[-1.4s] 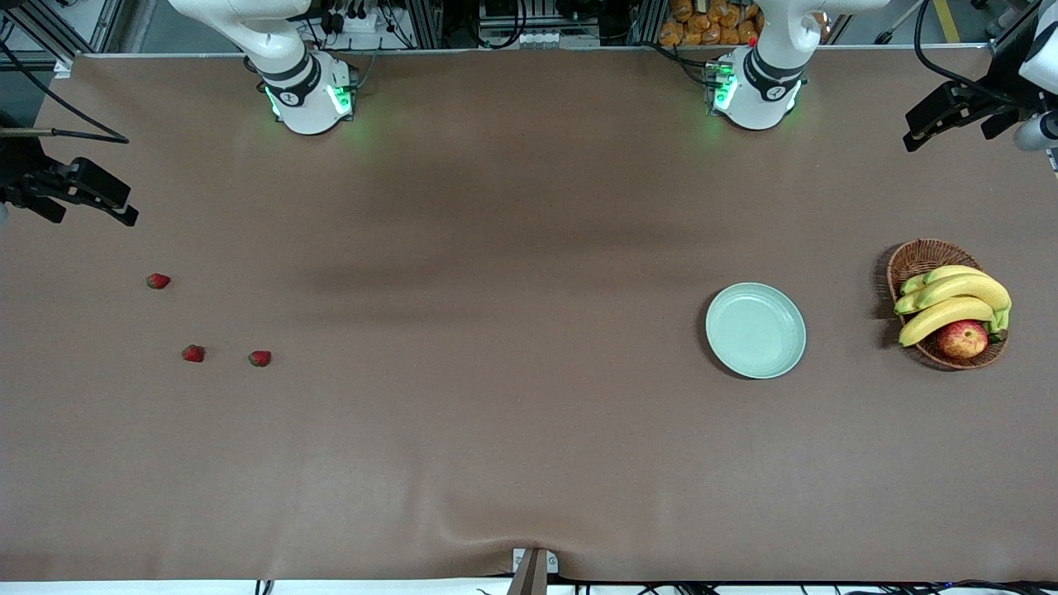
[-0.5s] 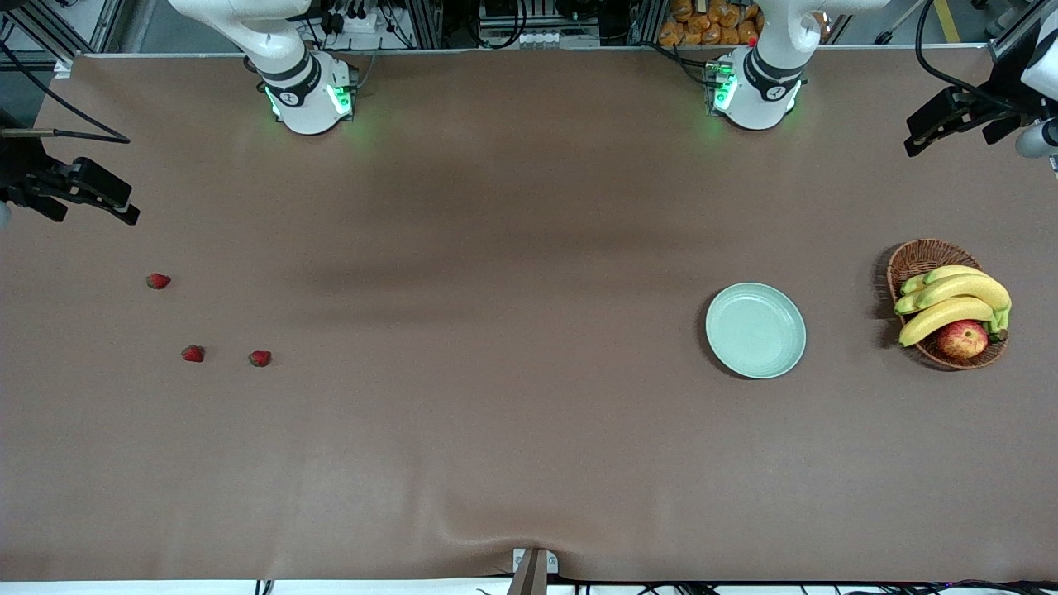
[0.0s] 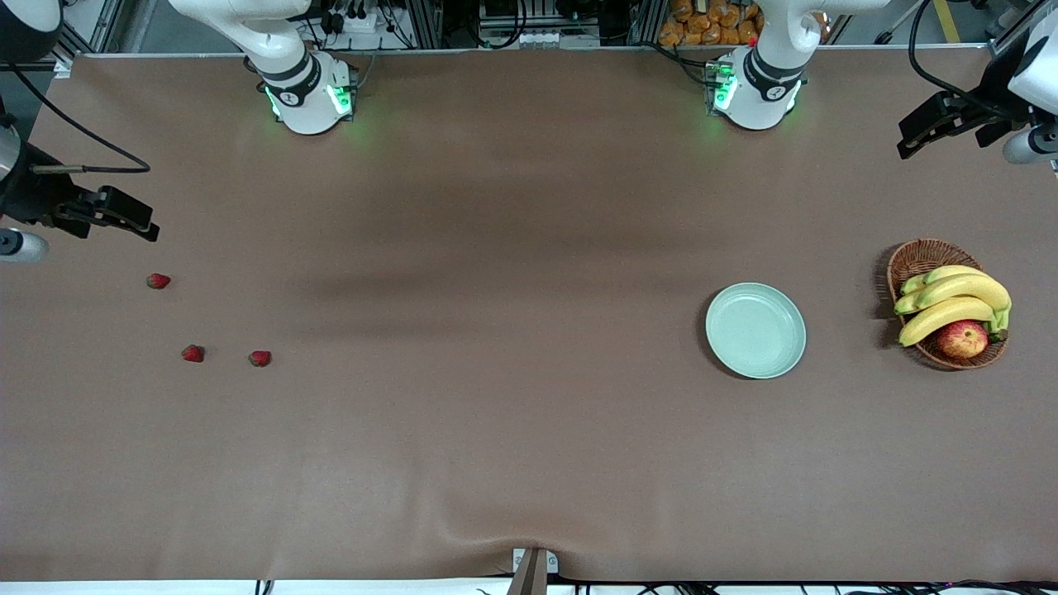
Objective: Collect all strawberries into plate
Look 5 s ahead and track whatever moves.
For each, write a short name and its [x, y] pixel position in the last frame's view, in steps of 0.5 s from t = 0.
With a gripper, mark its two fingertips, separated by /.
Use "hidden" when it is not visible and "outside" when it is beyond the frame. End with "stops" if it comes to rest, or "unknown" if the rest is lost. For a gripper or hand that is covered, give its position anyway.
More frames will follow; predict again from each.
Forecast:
robot's left gripper: [903, 155]/[973, 143] [898, 154]/[969, 143] [895, 154]/[966, 143] [892, 155]/[963, 144] [887, 163]/[956, 152] [881, 169]/[950, 158] [877, 172]/[946, 161] [738, 248]/[798, 240] [643, 293]/[694, 281] [631, 314]/[678, 304] [654, 328]/[700, 320]
robot's right gripper: [91, 232]/[154, 235] [137, 289]/[194, 292] [194, 339]/[241, 344] [220, 356]/[264, 359] [238, 359]/[274, 360] [254, 358]/[269, 358] [254, 352]/[269, 351] [296, 342]/[311, 345] [392, 321]/[407, 327] [480, 307]/[494, 315] [541, 301]/[553, 308]

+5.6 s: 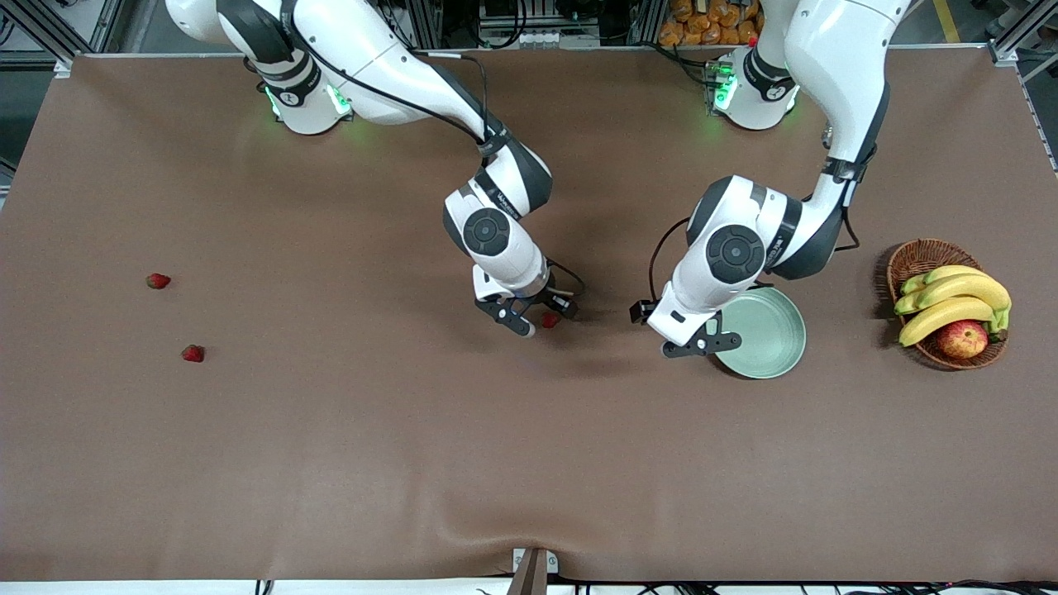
robot's left gripper: [644, 321]/[690, 314] [619, 315]/[663, 306] [565, 323]/[600, 297] [549, 333]/[571, 296] [544, 338]/[556, 300] [546, 335]/[557, 302] [553, 332]/[557, 319] [639, 337]/[646, 323] [739, 328]/[750, 318] [753, 334]/[764, 325] [759, 344]/[785, 327]
robot's right gripper: [541, 296]/[567, 312] [501, 301]/[538, 326] [394, 326]/[438, 343] [271, 338]/[320, 345] [199, 340]/[248, 342] [151, 355]/[197, 351] [162, 358]/[204, 349] [169, 354]/[202, 346] [188, 351]/[202, 347] [190, 351]/[204, 347] [235, 345]/[249, 344]

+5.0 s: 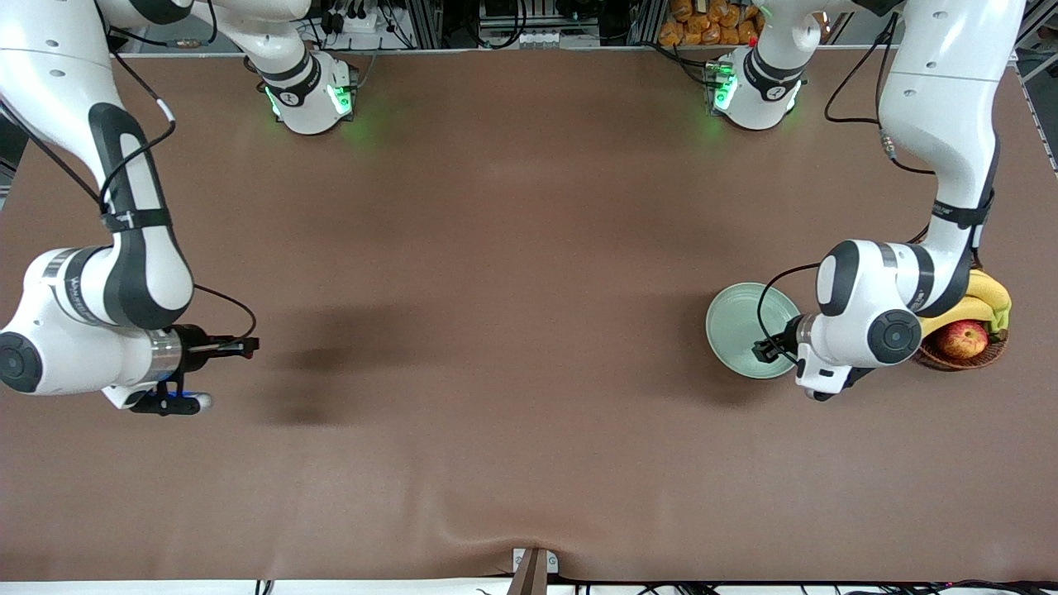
robot's left gripper: [760, 345]/[788, 326] [744, 338]/[786, 314] [682, 329]/[720, 299] [647, 331]/[679, 296] [629, 332]/[656, 295] [617, 334]/[638, 294] [589, 329]/[608, 289] [583, 325]/[606, 289] [577, 317]/[597, 290] [581, 311]/[591, 300] [593, 327]/[602, 315]
robot's right gripper: [240, 343]/[255, 343] [325, 323]/[340, 327] [442, 304]/[456, 311] [528, 305]/[540, 312] [558, 302]/[569, 309] [545, 299]/[572, 316] [490, 302]/[527, 326] [387, 308]/[427, 331] [260, 315]/[305, 329] [164, 316]/[212, 320] [128, 312]/[171, 308]

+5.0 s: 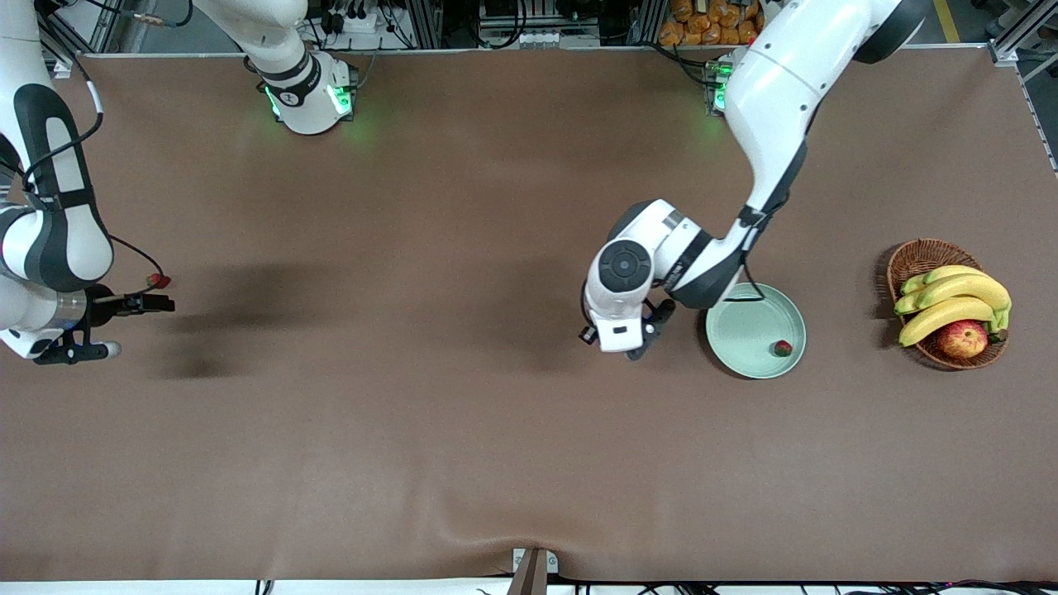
red strawberry: [159, 281] [159, 281] [159, 281] [159, 281] [169, 287] [186, 299] hidden hidden hidden hidden hidden
robot's left gripper: [599, 329]/[607, 316] [682, 327]/[693, 315] [733, 329]/[745, 318] [734, 339]/[763, 312] [727, 345]/[762, 314] [714, 348]/[750, 315] [695, 347]/[733, 315] [689, 347]/[729, 315] [685, 344]/[725, 313] [685, 342]/[725, 311] [677, 339]/[717, 308]
robot's right gripper: [128, 310]/[171, 306] [129, 290]/[168, 284] [141, 281]/[170, 276] [151, 278]/[164, 275] [149, 283]/[163, 280] [160, 298]/[175, 295] [241, 298]/[257, 299] [348, 293]/[364, 298] [479, 292]/[493, 301] [540, 296]/[551, 304] [534, 288]/[563, 308]

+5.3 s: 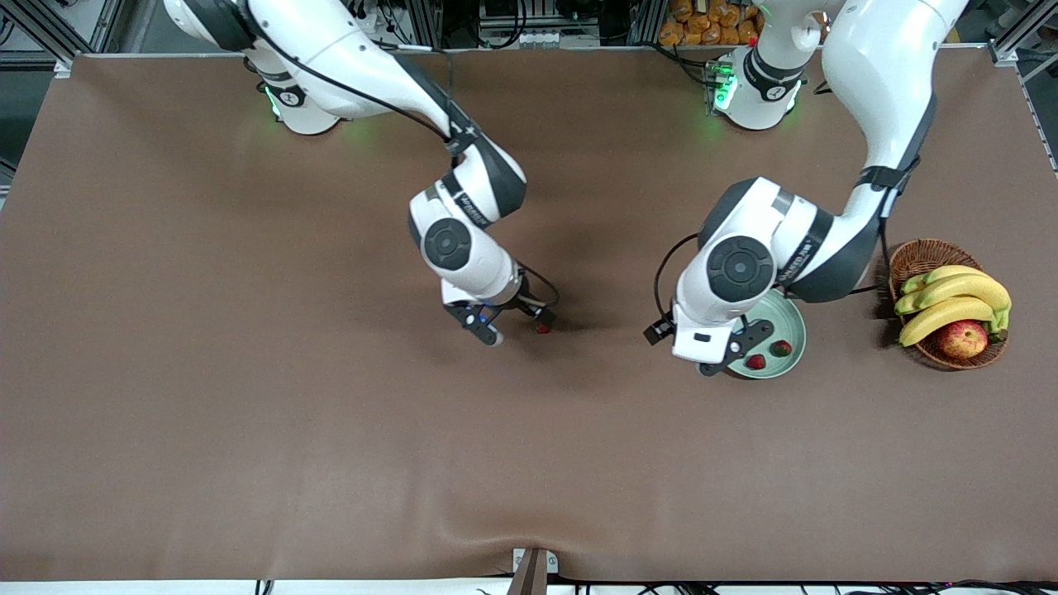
red strawberry: [542, 324] [542, 324] [542, 324] [542, 324] hidden hidden hidden hidden hidden [722, 326] [752, 324]
robot's left gripper: [661, 333]/[702, 305] [595, 336]/[625, 301] [557, 341]/[575, 301] [543, 341]/[555, 301] [540, 339]/[551, 305] [540, 336]/[548, 310] [541, 331]/[545, 318] [560, 353]/[563, 340] [628, 347]/[634, 333] [714, 338]/[723, 325] [752, 339]/[765, 321]
robot's right gripper: [514, 292]/[547, 317] [415, 306]/[453, 331] [316, 315]/[357, 338] [236, 316]/[280, 333] [128, 286]/[178, 296] [89, 219]/[146, 228] [70, 226]/[131, 236] [64, 233]/[125, 243] stops

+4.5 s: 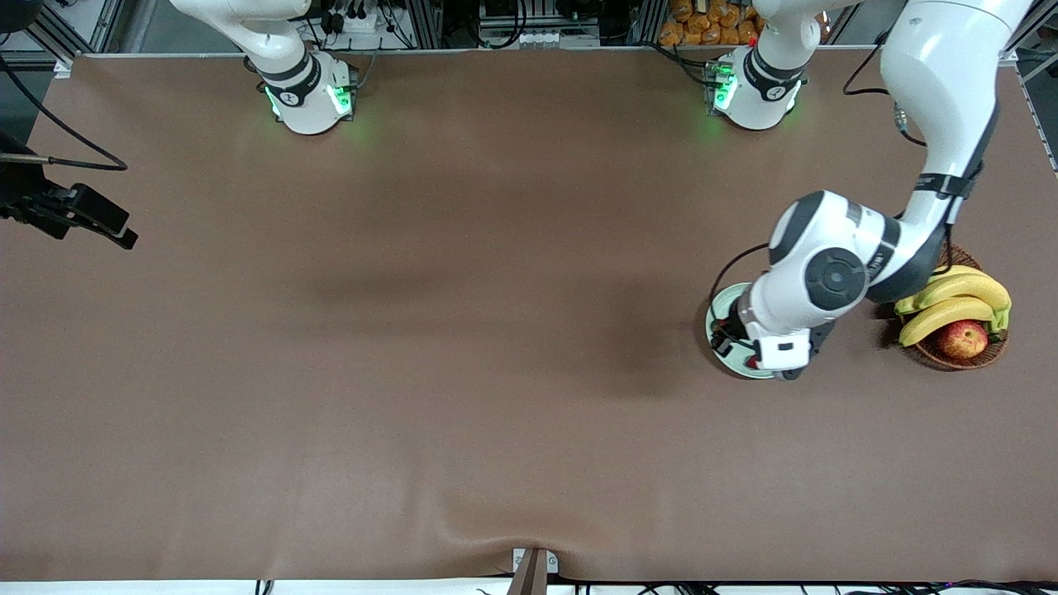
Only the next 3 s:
red strawberry: [722, 326] [754, 323] [779, 325] stops
robot's left gripper: [719, 338]/[728, 325] [751, 340]/[766, 320] [758, 345]/[790, 309] [806, 325]/[852, 295] [868, 276]/[924, 249] [909, 229]/[972, 209] [876, 213]/[943, 198]

